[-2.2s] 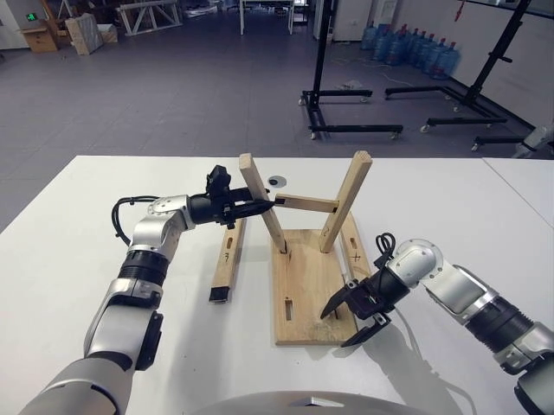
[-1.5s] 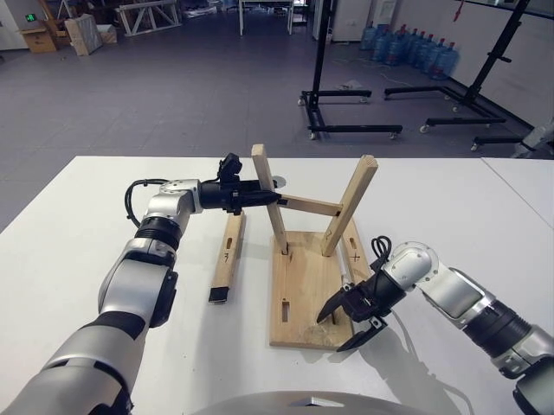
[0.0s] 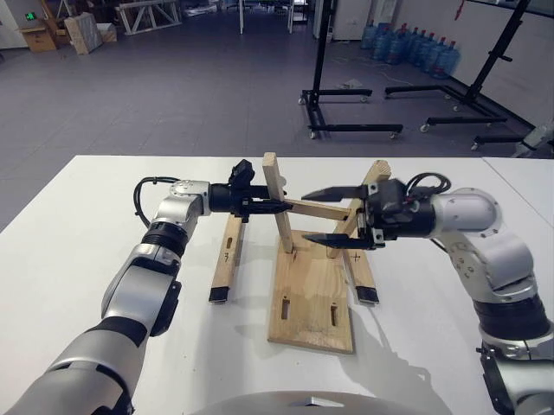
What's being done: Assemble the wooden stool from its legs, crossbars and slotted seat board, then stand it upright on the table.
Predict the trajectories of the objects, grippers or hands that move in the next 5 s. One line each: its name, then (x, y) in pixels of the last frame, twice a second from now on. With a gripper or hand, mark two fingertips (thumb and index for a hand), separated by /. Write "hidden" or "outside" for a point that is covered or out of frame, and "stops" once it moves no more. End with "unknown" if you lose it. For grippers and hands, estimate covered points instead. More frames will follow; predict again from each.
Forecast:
left gripper: (293, 206)/(287, 192) (293, 203)/(287, 191) (294, 203)/(287, 191) (294, 207)/(288, 194) (293, 207)/(288, 193) (293, 207)/(287, 193) (291, 208)/(286, 195) (289, 210)/(284, 195) (290, 208)/(285, 194) (293, 210)/(289, 196) (298, 218)/(293, 202)
right gripper: (301, 198)/(301, 236) (307, 143)/(288, 170) (310, 160)/(295, 183) (304, 177)/(293, 206) (381, 76)/(352, 110) (400, 160)/(395, 169) (385, 163)/(377, 175) (382, 162)/(376, 174) (381, 162)/(375, 174) (382, 163)/(375, 175) (381, 173)/(367, 183)
hand on the right: outside outside outside outside outside outside outside outside (38, 50)/(42, 50) (82, 56)/(85, 57) (109, 63)/(113, 64)

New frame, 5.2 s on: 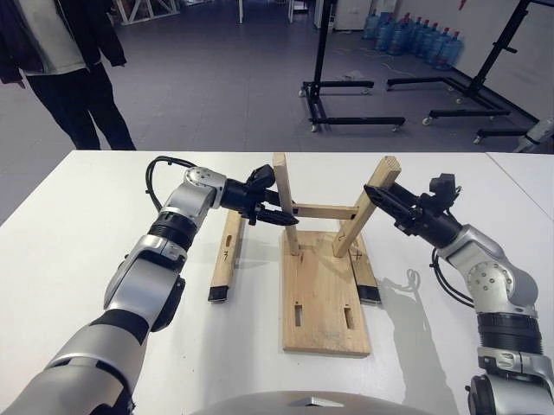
wooden leg marked 2: (366, 206) (365, 206) (360, 206) (359, 205) stops
short wooden crossbar: hidden (159, 250) hidden hidden (159, 250) hidden (159, 250) (159, 250) (159, 250) (178, 220) (210, 170)
left gripper: (299, 221)/(295, 204) (278, 188)/(272, 165) (333, 71)/(314, 62) (336, 100)/(318, 90) (328, 134)/(311, 123) (313, 157)/(296, 144) (267, 134)/(248, 122) (190, 192)/(165, 187) (166, 250)/(144, 249) (183, 230)/(165, 228) (216, 188)/(198, 185)
right gripper: (381, 177)/(364, 186) (390, 171)/(372, 178) (387, 150)/(373, 159) (385, 149)/(371, 159) (384, 150)/(370, 160) (382, 151)/(368, 162) (391, 147)/(377, 157) (437, 159)/(417, 160) (449, 180)/(426, 174) (414, 204)/(395, 199) (367, 232)/(356, 228)
hand on the left: (24, 87)/(19, 86) (29, 96)/(24, 94) (24, 99)/(19, 97) (25, 98)/(20, 96) (28, 98)/(23, 96) (31, 98)/(25, 96) (26, 99)/(21, 97) (28, 100)/(23, 98) (33, 103)/(27, 101) stops
hand on the right: (120, 66)/(124, 67) (131, 73)/(134, 73) (129, 73)/(132, 74) (130, 72)/(133, 73) (132, 72)/(135, 73) (133, 73)/(136, 74) (130, 72)/(133, 73) (132, 72)/(136, 73) (134, 77)/(138, 78) stops

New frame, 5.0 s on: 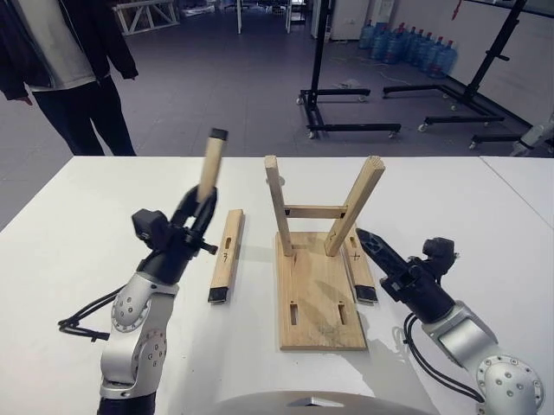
short wooden crossbar: (210, 170) (280, 229) (292, 223) (302, 212) (367, 218) (382, 222) (378, 223) (378, 222) (375, 225) (379, 225) (392, 221)
wooden leg marked 4: (357, 255) (357, 255) (357, 255) (357, 255) (357, 255) (357, 255) (357, 255) (357, 255) (359, 255) (371, 254) (380, 252)
left gripper: (216, 188)/(198, 185) (279, 243)/(267, 230) (285, 239)/(274, 226) (287, 233)/(274, 217) (257, 224)/(238, 209) (250, 218)/(229, 205) stops
right gripper: (367, 232)/(356, 228) (319, 217)/(307, 216) (310, 202)/(298, 202) (320, 192)/(309, 192) (388, 199)/(377, 199) (399, 206)/(388, 205) (394, 208)/(384, 206) (394, 206)/(383, 205) (388, 208)/(377, 208) (387, 206)/(376, 208) (396, 220)/(380, 220)

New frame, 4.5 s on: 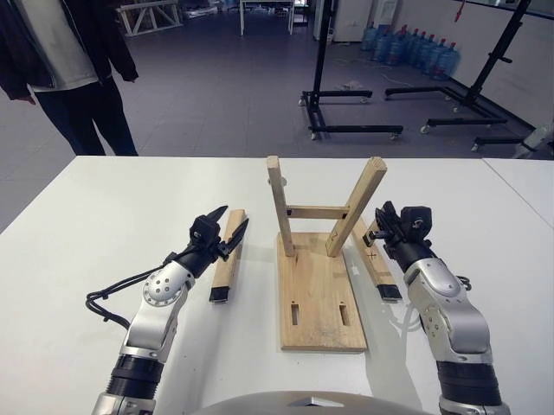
short wooden crossbar: (379, 225) (392, 221) (402, 218) (402, 219) (402, 219) (397, 216) (397, 214) (399, 214) (399, 214) (400, 214) (456, 123)
wooden leg marked 4: (371, 254) (380, 252) (388, 250) (390, 250) (389, 248) (388, 245) (387, 244) (387, 244) (388, 244) (386, 242) (360, 137)
left gripper: (248, 218)/(228, 206) (248, 218)/(227, 205) (247, 218)/(226, 205) (245, 216)/(223, 204) (247, 217)/(227, 205) (248, 219)/(228, 207) (249, 223)/(229, 210) (251, 225)/(231, 212) (254, 227)/(233, 214) (264, 221)/(243, 208) (258, 220)/(253, 204)
right gripper: (387, 206)/(376, 208) (396, 220)/(380, 220) (410, 213)/(390, 212) (446, 126)/(423, 127) (419, 147)/(399, 150) (448, 140)/(422, 137) (437, 202)/(407, 198) (413, 251)/(382, 249) (405, 253)/(375, 256) (403, 254)/(380, 254) (400, 200)/(384, 211)

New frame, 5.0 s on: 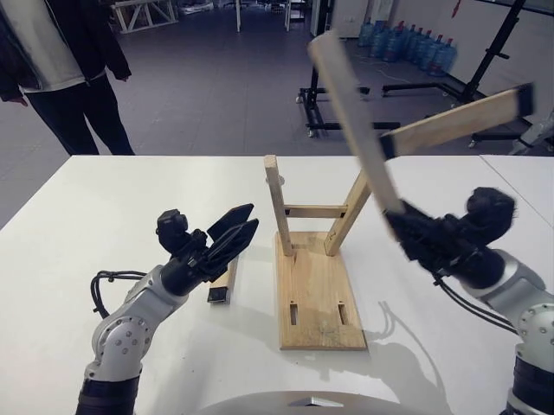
slotted wooden seat board: (318, 289) (318, 289) (318, 289) (318, 289) (318, 289) (321, 282) (323, 276) (323, 273) (314, 272) (310, 271) (307, 270)
wooden stool leg: (279, 206) (279, 206) (279, 206) (279, 206) (279, 206) (283, 200) (288, 195) (289, 191) (280, 192) stops
wooden leg marked 2: (355, 206) (355, 206) (355, 206) (355, 206) (355, 206) (358, 200) (361, 196) (363, 194) (351, 194) stops
short wooden crossbar: (316, 211) (316, 211) (316, 211) (316, 211) (316, 211) (319, 206) (323, 202) (325, 199) (315, 199) stops
short wooden crossbar: (456, 123) (343, 185) (320, 196) (294, 176) (321, 239) (329, 250) (334, 255) (326, 245) (320, 262) (321, 259) (323, 256)
wooden leg marked 4: (360, 137) (282, 214) (263, 228) (241, 201) (264, 245) (274, 254) (281, 259) (272, 249) (261, 252) (266, 249) (270, 246)
left gripper: (258, 220)/(253, 204) (272, 219)/(270, 204) (271, 211)/(271, 201) (253, 184)/(246, 173) (286, 246)/(277, 220) (293, 256)/(287, 230) (297, 260)/(294, 236) (290, 251)/(286, 229) (279, 260)/(280, 237) (282, 258)/(283, 236) (286, 256)/(287, 235)
right gripper: (400, 200)/(384, 211) (327, 243)/(319, 264) (310, 250)/(303, 274) (328, 265)/(332, 291) (369, 239)/(366, 259) (368, 240)/(365, 260) (367, 242)/(363, 262) (358, 246)/(350, 268) (329, 255)/(318, 283) (326, 254)/(314, 282) (322, 252)/(310, 280)
hand on the right: (122, 80)/(126, 81) (103, 83)/(108, 85) (85, 86)/(89, 87) (109, 84)/(113, 86) (113, 86)/(116, 87) (118, 83)/(122, 85) (122, 81)/(127, 83) (120, 82)/(124, 84) (119, 87)/(123, 88) stops

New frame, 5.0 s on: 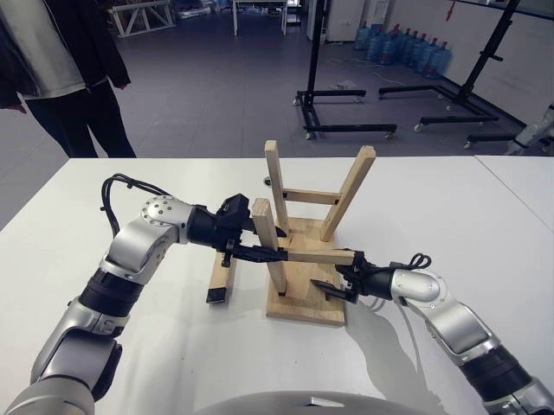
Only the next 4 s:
short wooden crossbar: (323, 256) (325, 265) stops
wooden leg marked 4: (270, 246) (272, 257) stops
wooden leg marked 3: (227, 254) (227, 254) (227, 254) (225, 253) (215, 243) (209, 201) (279, 173) (288, 179) (297, 185)
left gripper: (286, 256)/(287, 235) (280, 271)/(277, 248) (239, 279)/(227, 256) (237, 256)/(213, 252) (223, 251)/(204, 248) (216, 215)/(195, 211) (272, 205)/(255, 187) (275, 210)/(262, 193) (278, 216)/(270, 200)
right gripper: (322, 252)/(310, 280) (321, 252)/(312, 280) (322, 252)/(312, 280) (323, 252)/(313, 280) (325, 254)/(314, 281) (334, 245)/(322, 268) (335, 177)/(328, 192) (318, 175)/(315, 187) (300, 173)/(301, 182)

